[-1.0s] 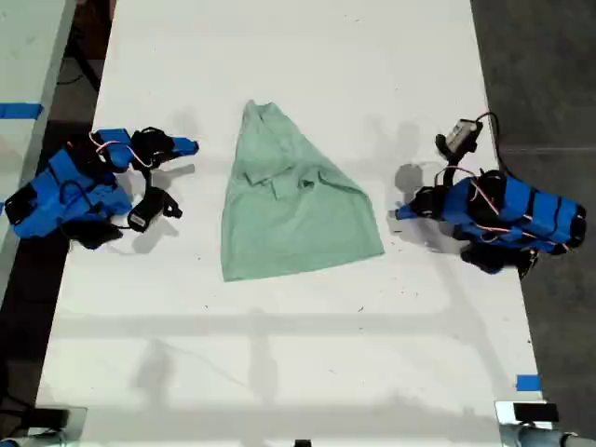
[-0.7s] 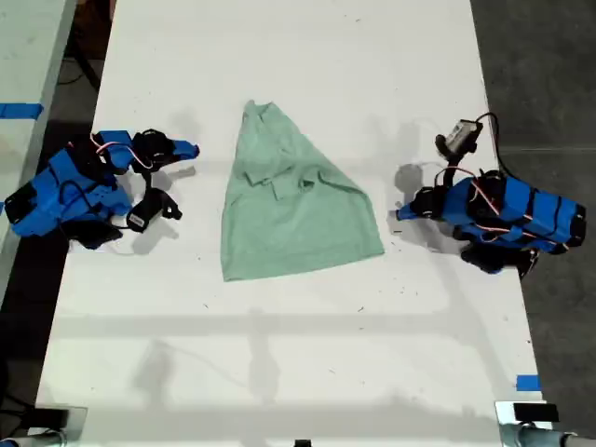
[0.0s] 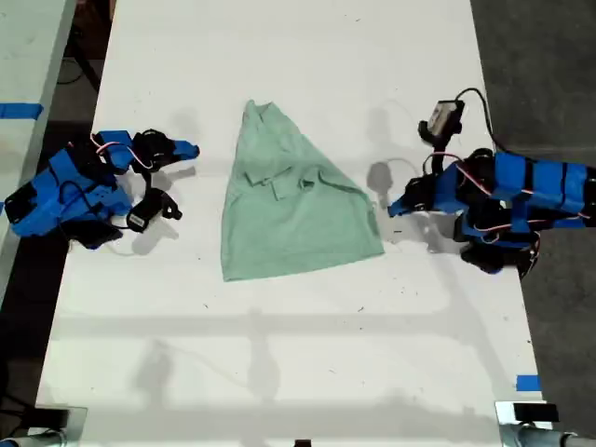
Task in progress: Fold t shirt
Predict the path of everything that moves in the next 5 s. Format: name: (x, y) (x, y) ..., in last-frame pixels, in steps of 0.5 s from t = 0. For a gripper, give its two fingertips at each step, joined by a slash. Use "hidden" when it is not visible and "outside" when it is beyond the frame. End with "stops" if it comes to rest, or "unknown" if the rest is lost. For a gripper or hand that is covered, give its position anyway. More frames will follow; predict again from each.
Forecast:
green t-shirt: (291, 205) (294, 205) (303, 205) (306, 204) (299, 204) stops
robot's right gripper: (398, 210)/(393, 210) (385, 221)/(366, 221) (388, 217)/(387, 217) (351, 207)/(350, 207) (327, 221)/(310, 225) (388, 186)/(385, 186) (401, 209)/(400, 209) stops

